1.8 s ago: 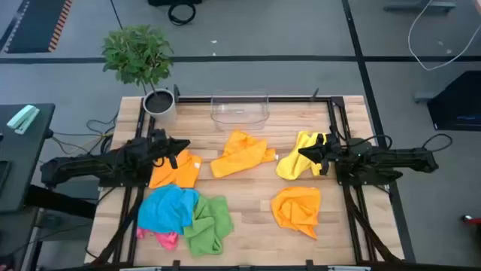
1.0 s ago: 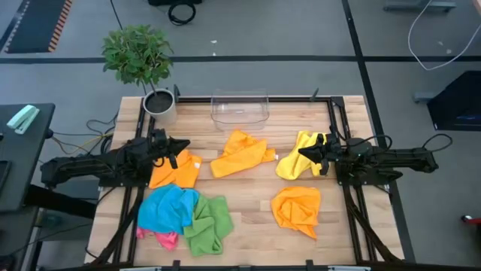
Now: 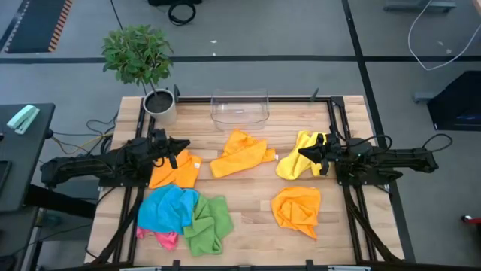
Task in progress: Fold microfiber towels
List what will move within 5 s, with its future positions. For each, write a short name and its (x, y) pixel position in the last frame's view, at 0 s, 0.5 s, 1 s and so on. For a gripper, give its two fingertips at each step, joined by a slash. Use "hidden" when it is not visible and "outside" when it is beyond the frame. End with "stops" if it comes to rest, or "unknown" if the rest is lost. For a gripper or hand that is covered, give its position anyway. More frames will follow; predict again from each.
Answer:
orange microfiber towel: (296, 210) (296, 210) (296, 210) (296, 210) (296, 210) (296, 210) (296, 210) (294, 211) (289, 213) stops
robot's left gripper: (190, 141)/(190, 142) (190, 141)/(190, 142) (190, 141)/(190, 142) (191, 142)/(191, 142) (201, 148)/(201, 149) (204, 158)/(205, 159) (211, 170)/(211, 170) (235, 184)/(235, 187) (269, 188)/(268, 195) (264, 194)/(263, 202) (258, 192)/(259, 200)
robot's right gripper: (298, 151)/(298, 150) (298, 151)/(298, 150) (298, 150)/(298, 150) (301, 138)/(301, 138) (299, 141)/(300, 140) (300, 175)/(306, 173) (307, 191)/(312, 185) (296, 200)/(296, 200) (286, 205)/(286, 205) (283, 198)/(283, 198) (282, 195)/(282, 194)

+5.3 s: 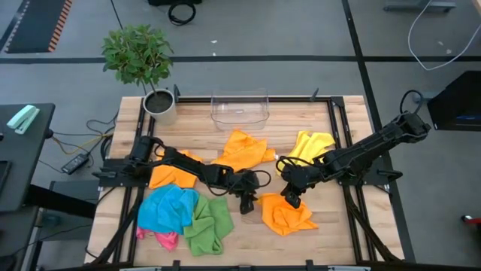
orange microfiber towel: (286, 214) (286, 212) (286, 211) (286, 211) (284, 209) (282, 205) (282, 205) (280, 201) (270, 188) (252, 170) (238, 191)
robot's left gripper: (256, 194)/(257, 199) (256, 197)/(256, 197) (254, 201)/(254, 201) (254, 201)/(254, 201) (251, 199)/(251, 199) (256, 187)/(256, 193) (250, 193)/(254, 202) (251, 196)/(251, 197) (250, 150)/(250, 150) (223, 172)/(223, 172) (214, 212)/(214, 212)
robot's right gripper: (282, 195)/(282, 194) (282, 194)/(283, 191) (289, 189)/(288, 183) (290, 192)/(288, 187) (289, 190)/(289, 190) (286, 186)/(286, 186) (284, 187)/(284, 187) (285, 187)/(285, 187) (280, 164)/(280, 164) (284, 185)/(284, 185) (266, 221)/(266, 220)

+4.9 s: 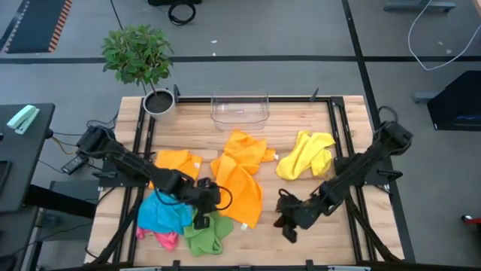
orange microfiber towel: (238, 191) (238, 191) (238, 191) (240, 193) (263, 191) (278, 160) (271, 180) (263, 205) stops
robot's left gripper: (216, 210)/(216, 210) (214, 211)/(214, 211) (214, 211)/(214, 211) (217, 213)/(217, 213) (242, 197)/(242, 197) (248, 141)/(248, 142) (227, 218)/(227, 218) (227, 233)/(227, 233) (234, 198)/(234, 198) (235, 186)/(235, 186) (234, 182)/(235, 183)
robot's right gripper: (272, 224)/(272, 224) (251, 234)/(251, 226) (252, 230)/(252, 222) (267, 224)/(267, 223) (296, 184)/(296, 184) (317, 132)/(317, 132) (306, 223)/(306, 223) (296, 247)/(296, 247) (295, 201)/(295, 201) (294, 190)/(294, 190) (294, 186)/(294, 186)

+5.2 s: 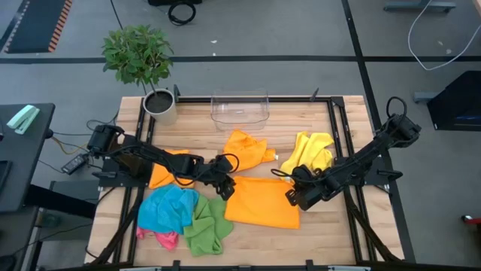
orange microfiber towel: (262, 202) (262, 202) (262, 202) (270, 206) (276, 209) (277, 210) (280, 212) (280, 213) (276, 218) stops
yellow microfiber towel: (308, 157) (308, 157) (308, 157) (308, 157) (308, 157) (308, 157) (308, 157) (308, 155) (305, 144) (304, 140) (304, 139)
robot's left gripper: (234, 181)/(236, 184) (235, 185)/(237, 189) (235, 206)/(235, 206) (239, 224)/(239, 225) (248, 198)/(248, 198) (246, 205)/(246, 205) (257, 224)/(257, 224) (252, 207)/(252, 207) (245, 226)/(246, 226) (259, 208)/(259, 208) (254, 213)/(254, 214)
robot's right gripper: (294, 186)/(295, 185) (285, 195)/(288, 193) (285, 217)/(285, 217) (307, 213)/(307, 213) (290, 208)/(290, 208) (288, 218)/(288, 218) (299, 217)/(299, 217) (312, 169)/(312, 169) (297, 146)/(298, 146) (292, 153)/(292, 152) (297, 209)/(297, 209)

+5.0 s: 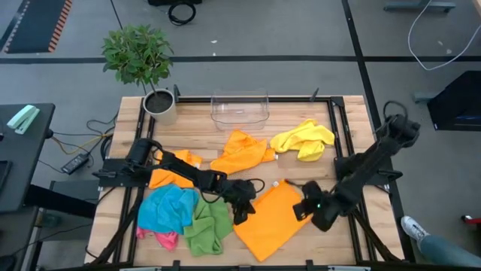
orange microfiber towel: (274, 220) (274, 220) (276, 217) (279, 215) (280, 213) (280, 213) (283, 212) (289, 210) stops
robot's left gripper: (254, 213)/(254, 213) (256, 217)/(256, 217) (251, 206)/(251, 206) (248, 221)/(248, 221) (266, 207)/(266, 207) (260, 207)/(260, 207) (256, 220)/(256, 220) (270, 208)/(271, 210) (275, 169)/(279, 173) stops
robot's right gripper: (297, 207)/(297, 207) (301, 194)/(301, 194) (293, 200)/(294, 200) (305, 204)/(305, 204) (298, 188)/(298, 188) (282, 222)/(282, 222) (294, 226)/(294, 225) (301, 212)/(301, 212) (296, 218)/(296, 217) stops

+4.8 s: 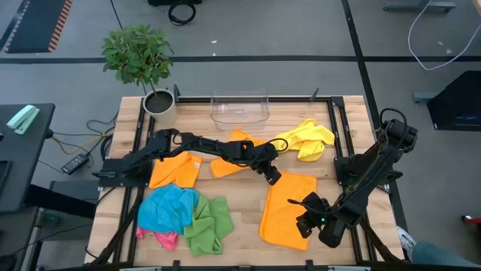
robot's left gripper: (275, 171)/(278, 175) (276, 173)/(279, 176) (276, 176)/(279, 178) (279, 176)/(279, 176) (276, 177)/(276, 177) (273, 171)/(274, 173) (267, 165)/(272, 171) (251, 201)/(255, 208) (258, 224)/(263, 227) (258, 232)/(263, 234) (261, 234)/(266, 235)

